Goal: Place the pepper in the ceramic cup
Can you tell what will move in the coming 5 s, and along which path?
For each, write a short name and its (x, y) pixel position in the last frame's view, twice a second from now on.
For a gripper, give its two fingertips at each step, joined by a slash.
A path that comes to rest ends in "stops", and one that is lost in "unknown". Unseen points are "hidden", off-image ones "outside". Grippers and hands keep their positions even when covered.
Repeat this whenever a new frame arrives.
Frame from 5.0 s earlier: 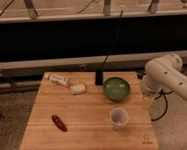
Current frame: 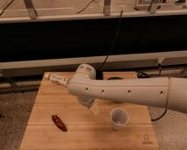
robot's right gripper: (95, 115)/(79, 99) (90, 116)/(72, 103) (85, 117)/(66, 106) (82, 118)/(61, 110) (79, 120)/(58, 114) (76, 123)/(54, 118) (75, 126)/(53, 123) (74, 128)/(52, 125) (74, 129)/(52, 126) stops

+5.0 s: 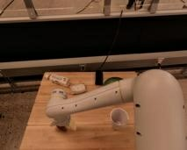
robot's right gripper: (73, 130)/(52, 127) (73, 130)/(52, 127) (72, 131)/(54, 128) (70, 131)/(57, 129) (63, 131)/(62, 130) (64, 125)/(62, 125) (70, 127)/(56, 125) (74, 128)/(52, 125) (71, 128)/(52, 126) (68, 130)/(57, 129) (64, 128)/(62, 127)

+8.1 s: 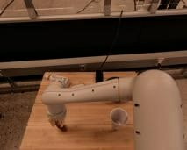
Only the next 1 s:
robot's right gripper: (68, 127)/(47, 126) (67, 126)/(44, 127) (66, 124)/(44, 127)

